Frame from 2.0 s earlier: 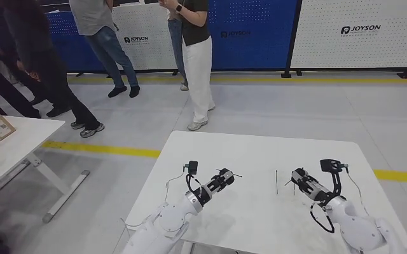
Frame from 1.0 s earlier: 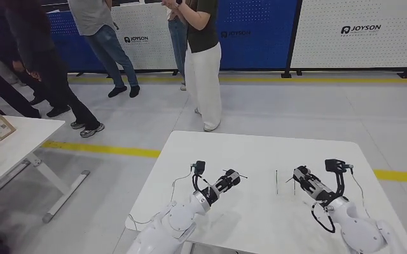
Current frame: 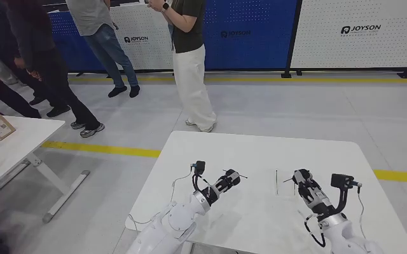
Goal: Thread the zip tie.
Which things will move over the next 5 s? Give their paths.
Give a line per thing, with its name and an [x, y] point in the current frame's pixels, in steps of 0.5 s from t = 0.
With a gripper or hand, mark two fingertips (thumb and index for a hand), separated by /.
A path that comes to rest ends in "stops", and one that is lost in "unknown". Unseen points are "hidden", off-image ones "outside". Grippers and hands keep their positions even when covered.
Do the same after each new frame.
black zip tie: [294, 177] [288, 179] [286, 180] [286, 180] [278, 182] [267, 180] stops
robot's right gripper: [294, 171]/[295, 171] [287, 172]/[288, 173] [287, 172]/[288, 173] [287, 173]/[288, 174] [281, 176]/[282, 176] [266, 173]/[267, 173] stops

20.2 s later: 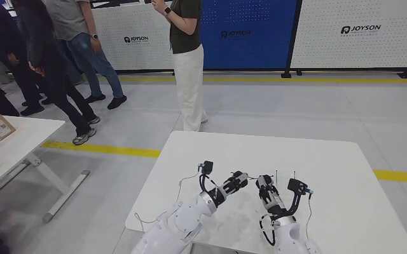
robot's left gripper: [246, 174]/[248, 173] [245, 174]/[245, 174] [246, 174]/[247, 174] [241, 167]/[241, 167] [243, 169]/[243, 169] [243, 168]/[243, 168] [245, 170]/[245, 170] [247, 171]/[247, 171] stops
robot's right gripper: [259, 176]/[259, 176] [259, 176]/[259, 176] [257, 176]/[257, 176] [253, 176]/[269, 183] [251, 179]/[274, 185] [248, 183]/[278, 183] [248, 184]/[279, 186] [246, 182]/[271, 182] [250, 180]/[262, 179] [250, 178]/[262, 177] [254, 177]/[255, 177]

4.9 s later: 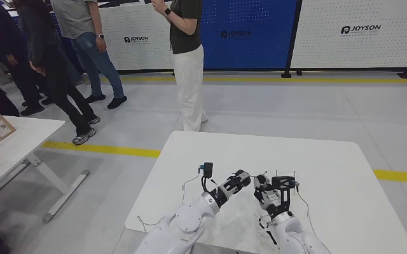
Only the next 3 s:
black zip tie: [244, 175] [243, 174] [243, 173] [244, 174] [245, 175] [245, 175] [239, 167]
black zip tie: [259, 177] [259, 175] [257, 174] [256, 176] [254, 178] [252, 178] [244, 173]
robot's left gripper: [248, 172]/[248, 172] [248, 171]/[248, 171] [248, 170]/[248, 170] [249, 171]/[249, 171] [250, 172]/[250, 172] [251, 172]/[251, 172] [241, 164]/[241, 164]
robot's right gripper: [253, 177]/[256, 177] [254, 177]/[254, 177] [251, 179]/[251, 179] [250, 180]/[251, 180] [251, 180]/[251, 180] [251, 181]/[251, 181] [254, 177]/[270, 178]

